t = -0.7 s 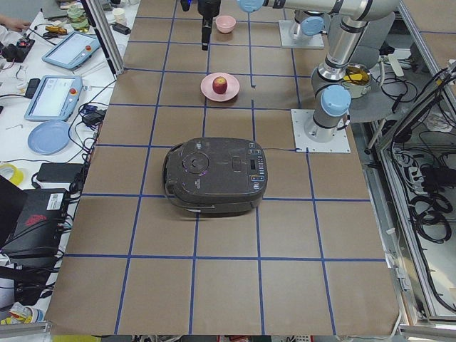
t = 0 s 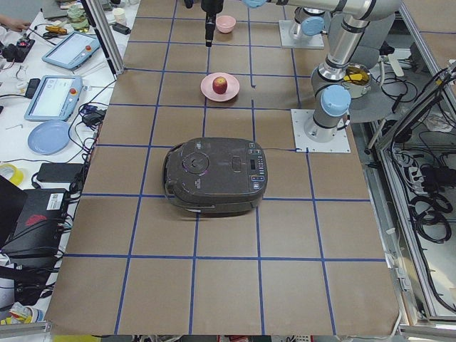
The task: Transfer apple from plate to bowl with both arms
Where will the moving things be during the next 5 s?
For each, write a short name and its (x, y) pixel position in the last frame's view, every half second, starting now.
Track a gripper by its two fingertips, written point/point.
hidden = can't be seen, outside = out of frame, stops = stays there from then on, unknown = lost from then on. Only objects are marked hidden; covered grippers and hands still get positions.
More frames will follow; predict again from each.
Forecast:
robot's left gripper: (209, 48)/(210, 33) (207, 47)/(209, 33) (208, 47)/(209, 33) (208, 46)/(209, 32) (212, 48)/(213, 34) (212, 52)/(213, 38) (209, 59)/(209, 45) (212, 66)/(211, 53) (215, 76)/(213, 64) (220, 83)/(218, 71) (218, 86)/(216, 74)
robot's right gripper: outside outside outside outside (224, 13)/(225, 4) (229, 32)/(229, 23) (230, 33)/(230, 30) (227, 29)/(227, 29) (223, 38)/(223, 37) (227, 54)/(227, 53) (221, 51)/(221, 45)

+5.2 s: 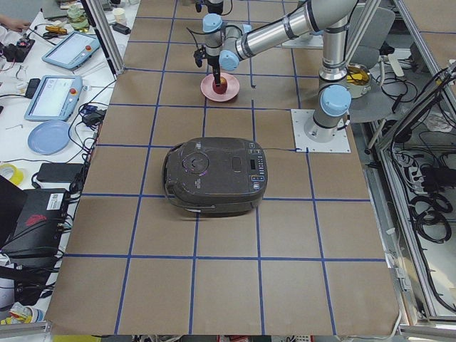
red apple: (220, 85) (219, 83) (218, 81) (219, 71) (221, 53) (223, 42) (225, 46) stops
robot's left gripper: (218, 88)/(217, 76) (217, 92)/(215, 80) (217, 91)/(214, 83) (211, 77)/(208, 68) (215, 56)/(210, 47) (223, 50)/(218, 42) (226, 52)/(220, 44) (228, 55)/(222, 47) (226, 53)/(219, 42) (220, 62)/(214, 50) (204, 79)/(203, 66)
robot's right gripper: (215, 39)/(216, 30) (207, 2)/outside outside outside outside outside outside outside outside stops

